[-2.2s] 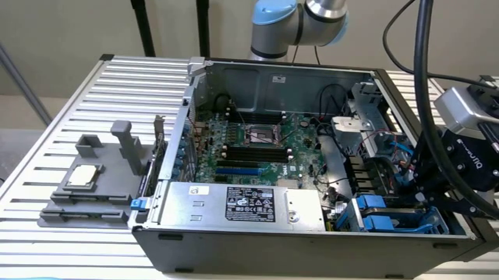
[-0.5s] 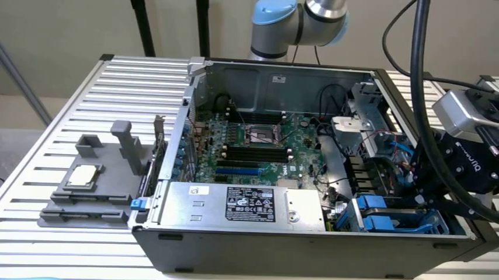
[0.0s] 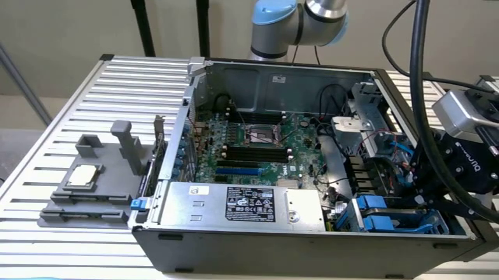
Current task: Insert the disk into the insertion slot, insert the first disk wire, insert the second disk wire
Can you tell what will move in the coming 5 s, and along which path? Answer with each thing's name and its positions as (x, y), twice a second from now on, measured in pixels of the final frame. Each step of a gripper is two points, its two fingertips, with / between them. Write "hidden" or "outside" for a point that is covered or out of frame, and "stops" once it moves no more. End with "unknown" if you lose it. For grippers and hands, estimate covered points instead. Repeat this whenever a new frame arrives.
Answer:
gripper: (404, 197)/(405, 201) (403, 196)/(405, 202) (408, 189)/(412, 199) (417, 180)/(421, 190) (421, 173)/(426, 184) (412, 173)/(417, 184) (405, 172)/(410, 183) stops

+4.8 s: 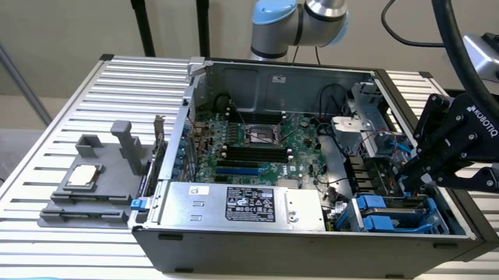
gripper: (406, 173)/(410, 183) (405, 174)/(409, 184) (403, 176)/(408, 186) (402, 178)/(406, 188) (401, 180)/(405, 190) (401, 183)/(404, 189) (401, 184)/(403, 188) (394, 184)/(396, 188) (393, 184)/(395, 189) stops

